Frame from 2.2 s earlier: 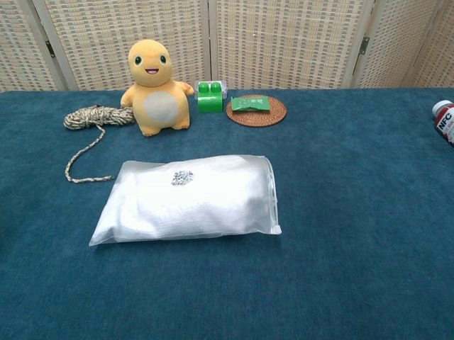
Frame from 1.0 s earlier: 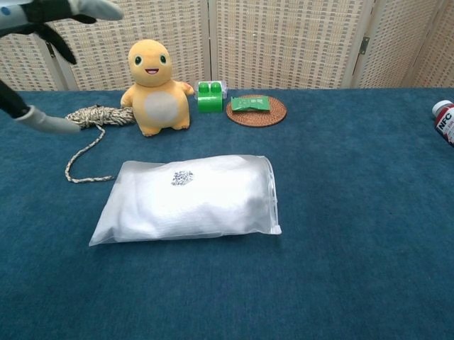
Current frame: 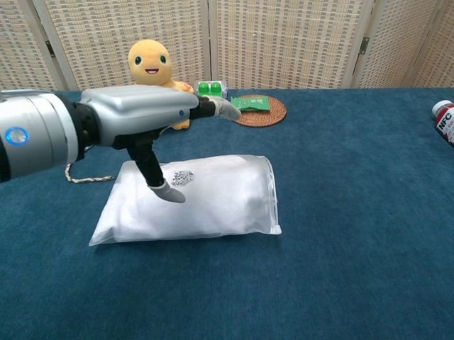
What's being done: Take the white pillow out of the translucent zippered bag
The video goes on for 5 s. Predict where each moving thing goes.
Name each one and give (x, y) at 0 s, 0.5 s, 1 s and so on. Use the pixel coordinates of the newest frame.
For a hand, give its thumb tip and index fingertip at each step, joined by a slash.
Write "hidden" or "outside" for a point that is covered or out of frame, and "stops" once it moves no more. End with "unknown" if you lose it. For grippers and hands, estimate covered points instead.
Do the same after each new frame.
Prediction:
translucent zippered bag: (192, 199) (192, 199) (192, 199) (192, 199) (191, 200) (190, 201) (194, 193) (202, 181) (214, 165) (225, 148) (238, 139)
white pillow: (189, 199) (189, 199) (189, 199) (188, 199) (187, 200) (186, 201) (190, 193) (198, 181) (208, 165) (219, 149) (231, 139)
left robot hand: (184, 200)/(239, 116) (179, 214)/(227, 139) (176, 218)/(218, 149) (170, 222)/(207, 157) (159, 225)/(193, 163) (159, 224)/(194, 164) (169, 207)/(196, 155) (180, 188)/(202, 139) (191, 172)/(209, 119) (200, 158)/(215, 98) (210, 149)/(223, 83)
right robot hand: outside outside outside outside outside outside outside outside outside (420, 123)/(404, 53) (376, 127)/(357, 57)

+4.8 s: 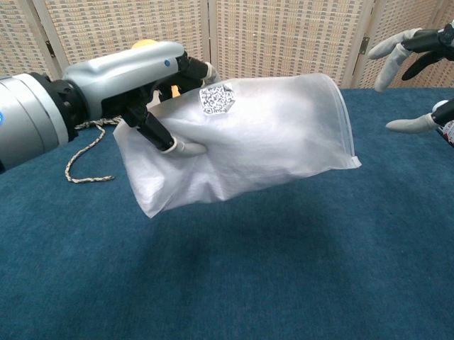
translucent zippered bag: (233, 140) (246, 137) (249, 138) (249, 138) (248, 140) (239, 144) (223, 154) (243, 164) (250, 171) (258, 178) (263, 181)
white pillow: (226, 140) (239, 138) (242, 139) (242, 138) (240, 140) (233, 144) (218, 154) (241, 165) (248, 172) (256, 178) (261, 181)
left robot hand: (206, 149)/(219, 86) (217, 148)/(229, 79) (221, 149)/(234, 80) (223, 148)/(236, 78) (221, 149)/(234, 79) (210, 155)/(223, 91) (187, 173)/(205, 100) (175, 185)/(209, 93) (174, 195)/(214, 105) (182, 206)/(222, 136) (195, 228)/(227, 178)
right robot hand: (387, 126)/(369, 56) (360, 127)/(340, 59) (342, 130)/(311, 59) (325, 126)/(292, 59) (306, 110)/(278, 55) (292, 105)/(274, 60) (273, 106)/(248, 63) (273, 116)/(251, 74) (282, 126)/(261, 85) (303, 137)/(283, 101) (316, 142)/(297, 109)

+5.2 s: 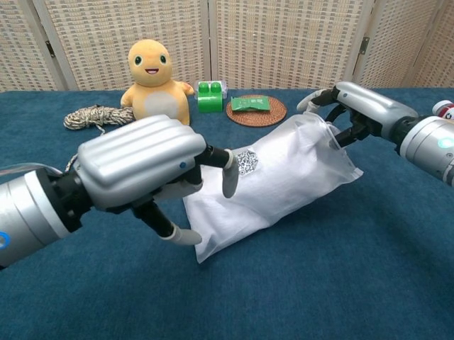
white pillow: (262, 181) (264, 180) (266, 179) (267, 180) (267, 181) (268, 181) (269, 182) stops
left robot hand: (201, 239)/(228, 196) (216, 249)/(250, 205) (223, 255)/(252, 216) (222, 258)/(247, 223) (209, 254)/(231, 221) (208, 254)/(229, 223) (204, 255)/(223, 226) (199, 255)/(216, 226) (200, 255)/(217, 227) (204, 254)/(219, 229) (213, 240)/(218, 228)
right robot hand: (317, 142)/(299, 109) (320, 140)/(301, 107) (321, 140)/(302, 107) (322, 143)/(303, 110) (323, 144)/(305, 111) (324, 145)/(306, 112) (325, 146)/(307, 113) (326, 147)/(308, 114) (327, 149)/(309, 115) stops

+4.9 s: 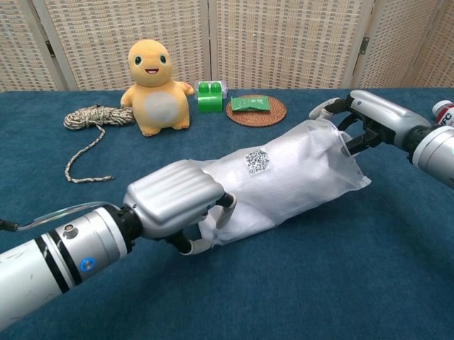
translucent zippered bag: (272, 183) (272, 183) (272, 177) (258, 158) (221, 149) (180, 158) (150, 152) (152, 147) (158, 157) stops
white pillow: (272, 183) (272, 183) (274, 175) (279, 152) (293, 133) (320, 130) (331, 124) (326, 131) (326, 160) stops
left robot hand: (212, 242)/(219, 228) (214, 235)/(217, 229) (207, 222)/(209, 217) (180, 192)/(183, 185) (141, 168)/(144, 161) (103, 161)/(105, 155) (72, 158)/(75, 151) (73, 161)/(81, 149) (70, 169)/(90, 123) (62, 154)/(80, 101) outside
right robot hand: (328, 150)/(310, 118) (329, 150)/(312, 118) (333, 141)/(318, 110) (340, 113)/(330, 82) (353, 84)/(343, 52) (367, 67)/(357, 35) (379, 57)/(369, 23) (367, 68)/(355, 35) (360, 82)/(360, 4) (402, 85)/(393, 8) (453, 89)/(441, 23)

